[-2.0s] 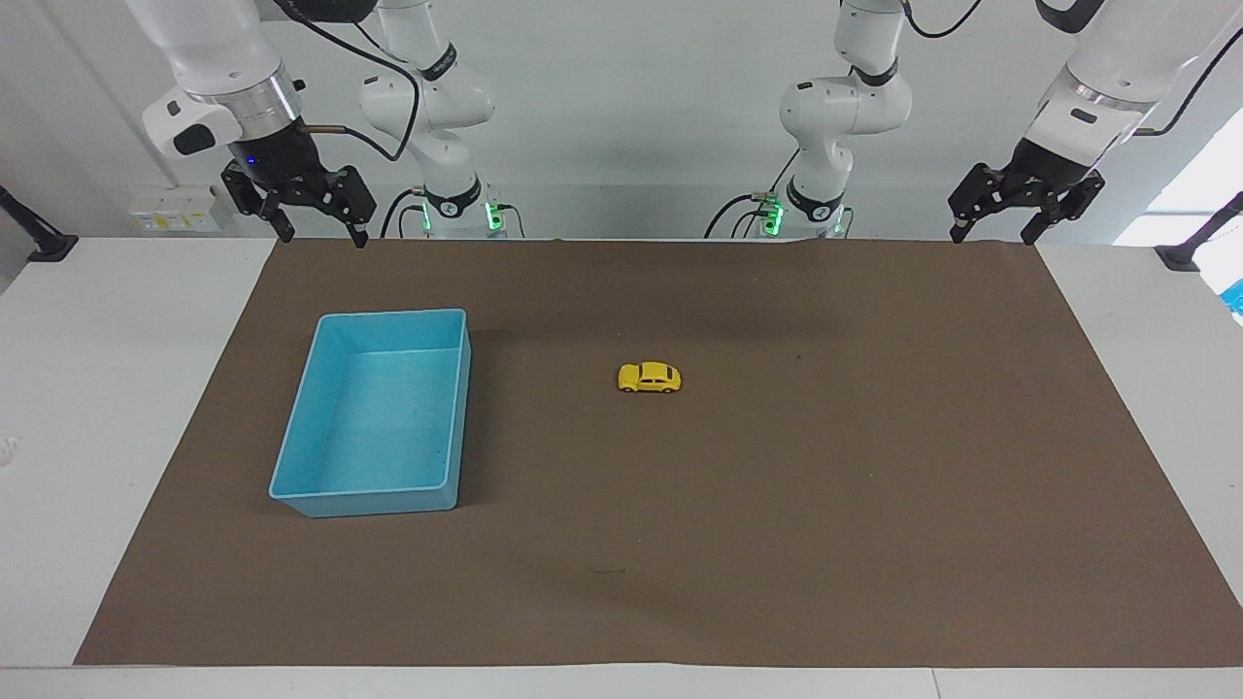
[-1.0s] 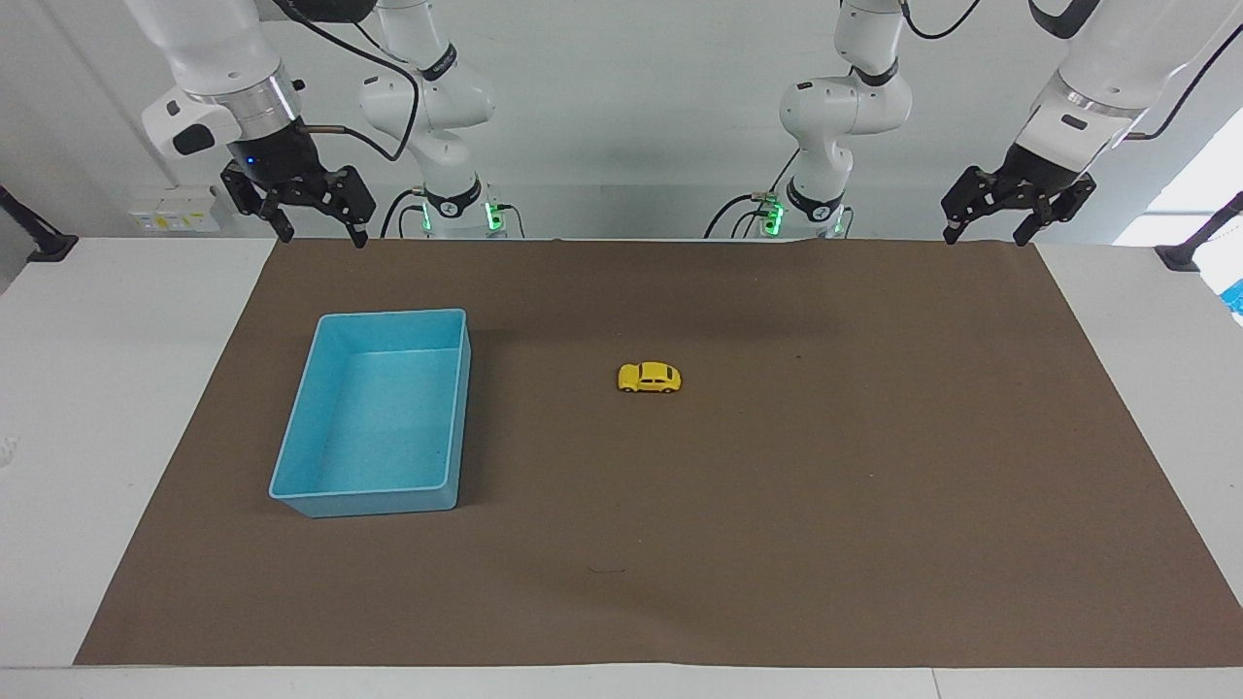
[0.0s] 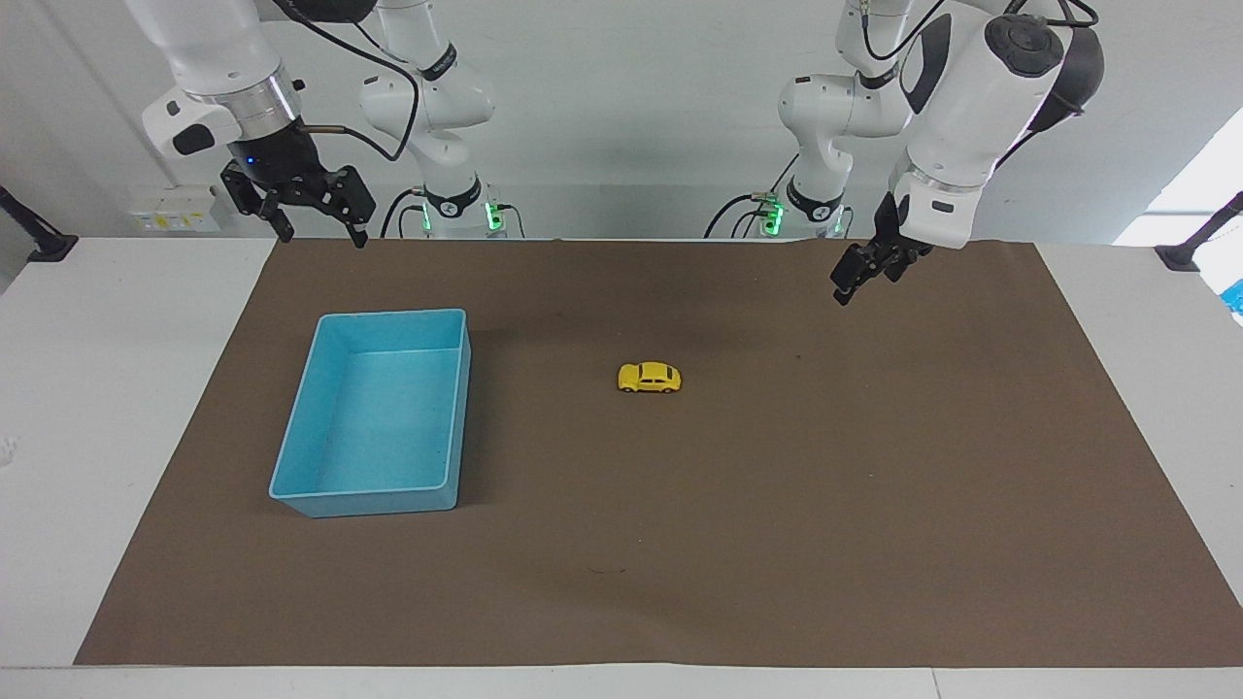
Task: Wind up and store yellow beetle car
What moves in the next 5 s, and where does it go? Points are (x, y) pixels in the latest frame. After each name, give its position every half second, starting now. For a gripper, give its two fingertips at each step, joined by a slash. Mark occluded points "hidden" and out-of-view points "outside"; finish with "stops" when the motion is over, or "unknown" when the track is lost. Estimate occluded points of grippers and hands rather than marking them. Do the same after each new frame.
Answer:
yellow beetle toy car: (649, 377) (649, 377) (649, 377) (649, 377) (649, 377) (649, 377) (649, 377) (658, 380) (688, 386) (720, 391) (731, 392)
robot's left gripper: (844, 300)/(890, 278) (826, 318)/(850, 281) (774, 351)/(773, 304) (695, 377)/(692, 331) (655, 381)/(653, 337) (649, 393)/(646, 350) (649, 388)/(646, 367) (655, 388)/(652, 370) (690, 396)/(686, 377) (728, 401)/(721, 382) (752, 415)/(741, 384)

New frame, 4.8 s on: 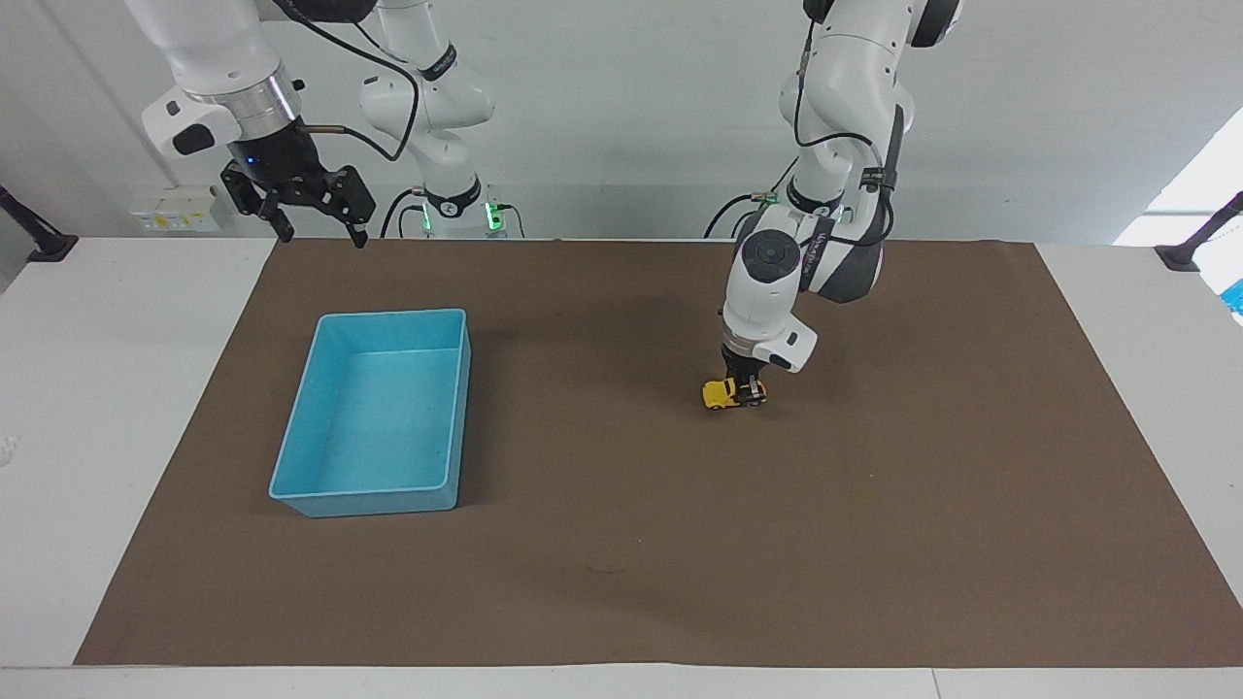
yellow beetle toy car: (732, 392) (727, 392) (587, 400) (503, 408) stops
robot's left gripper: (740, 403)/(733, 383) (769, 420)/(751, 374) (777, 420)/(757, 374) (793, 427)/(776, 380) (835, 439)/(822, 390) (870, 433)/(872, 385) (901, 426)/(922, 385) (931, 408)/(969, 377) (942, 366)/(1000, 356) (931, 321)/(995, 320) (939, 279)/(1006, 279)
robot's right gripper: (290, 237)/(359, 242) (290, 237)/(359, 242) (290, 237)/(359, 242) (290, 237)/(359, 242) (291, 237)/(359, 242) (290, 237)/(359, 242) (295, 237)/(364, 242) (300, 238)/(370, 240) (304, 244)/(378, 234) (341, 246)/(412, 223) (350, 253)/(413, 219)

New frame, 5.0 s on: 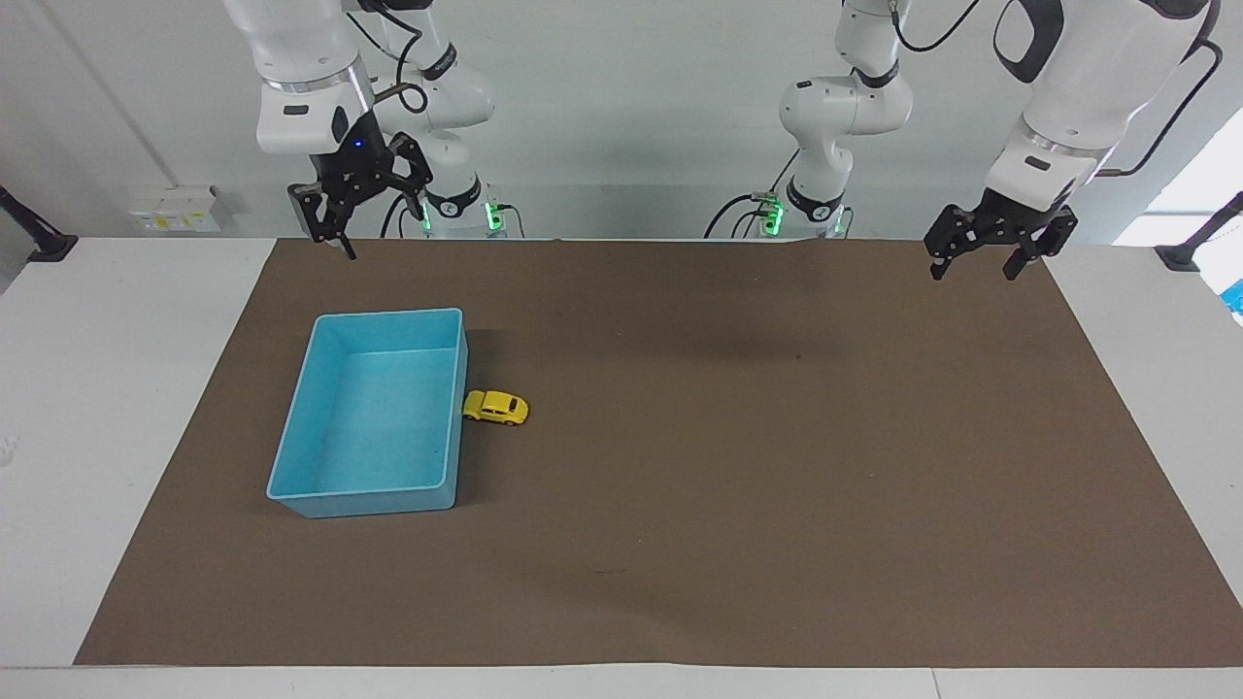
robot's right gripper: (350, 253)/(413, 219) (377, 254)/(430, 214) (380, 258)/(428, 216) (406, 281)/(436, 232) (429, 303)/(451, 253) (439, 331)/(457, 280) (453, 360)/(470, 308) (460, 367)/(476, 316) (479, 380)/(492, 331) (488, 394)/(500, 345) (484, 396)/(497, 348)

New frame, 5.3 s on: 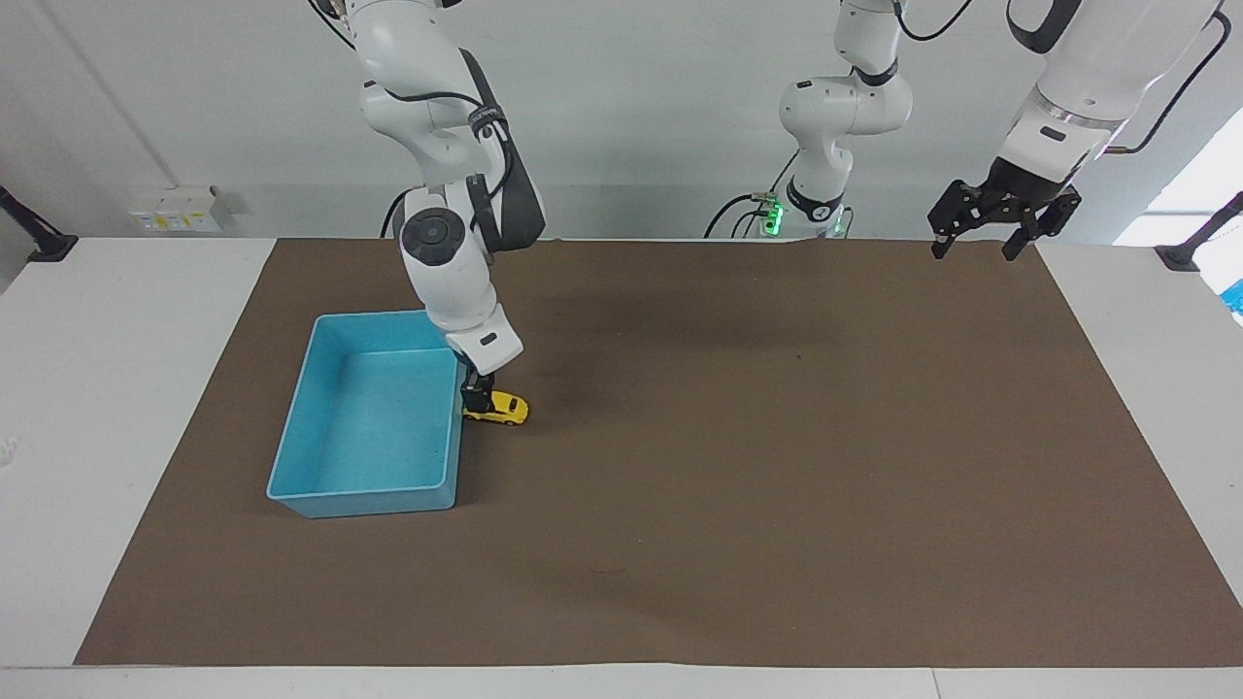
yellow beetle toy car: (495, 406) (495, 406) (495, 406) (495, 405) (496, 401) (501, 404) (503, 396) (480, 378) (431, 375) (399, 375) (381, 372)
robot's right gripper: (488, 407)/(500, 359) (493, 419)/(504, 373) (493, 420)/(504, 374) (496, 414)/(503, 387) (498, 413)/(503, 392) (500, 417)/(505, 395) (508, 409)/(514, 386) (491, 386)/(497, 362) (430, 390)/(436, 365) (394, 390)/(399, 366) (375, 383)/(381, 359)

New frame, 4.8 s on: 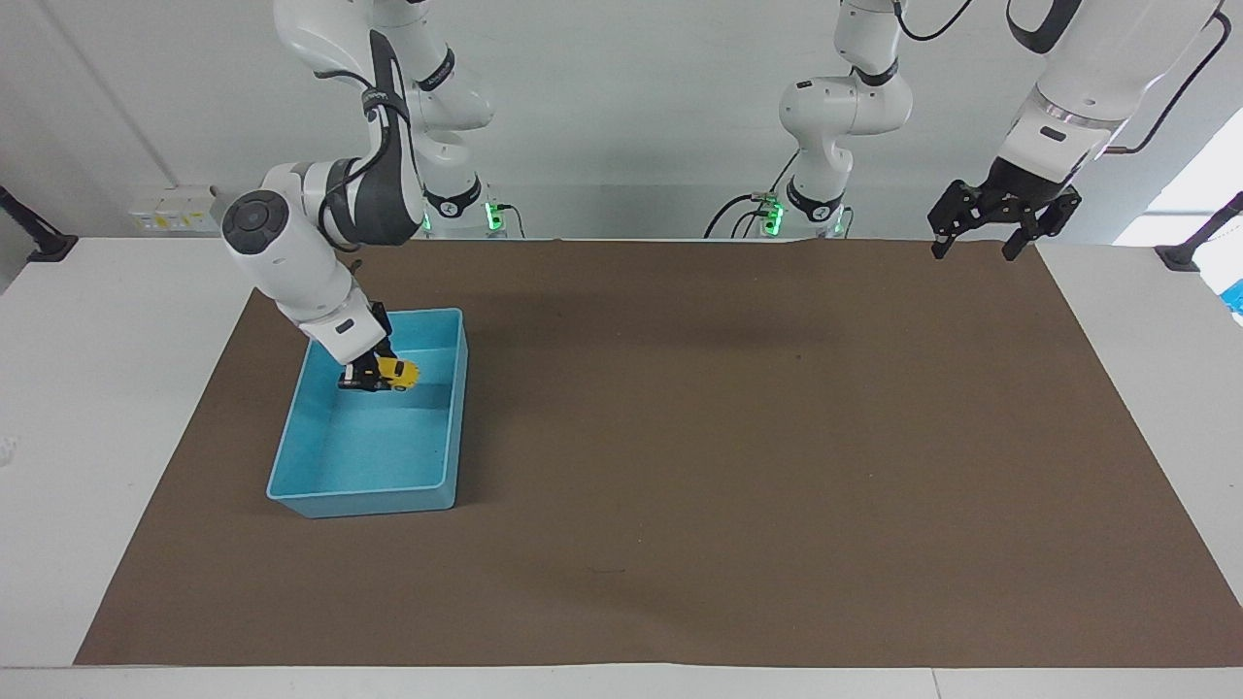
robot's right gripper: (382, 386)/(388, 362) (374, 384)/(380, 361) (376, 390)/(382, 367) (373, 394)/(378, 371) (377, 405)/(382, 382) (381, 409)/(386, 387) (383, 410)/(388, 388) (380, 417)/(388, 377) (378, 419)/(388, 373) (375, 419)/(384, 372) (364, 410)/(374, 361)

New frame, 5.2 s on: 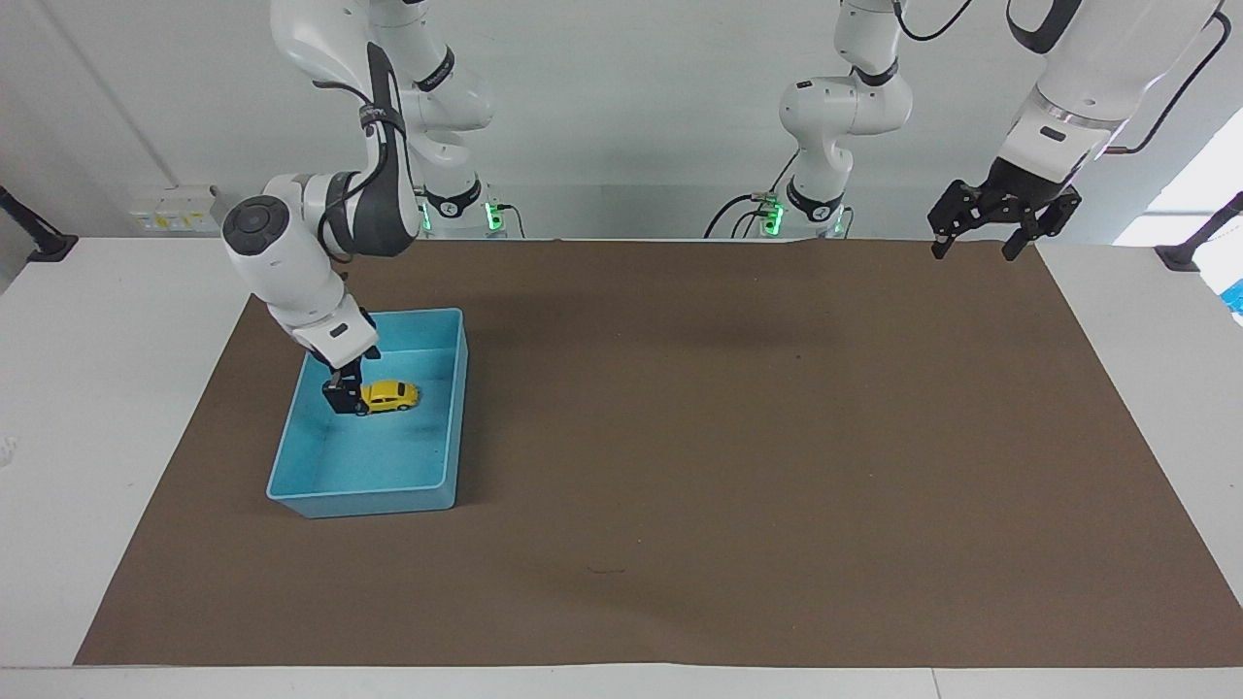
robot's right gripper: (362, 408)/(373, 360) (354, 409)/(366, 360) (348, 410)/(361, 360) (333, 401)/(349, 352) (341, 397)/(355, 348) (345, 375)/(359, 327) (320, 361)/(340, 315) (293, 344)/(328, 300) (281, 316)/(340, 278) (277, 300)/(346, 270) (277, 278)/(350, 260)

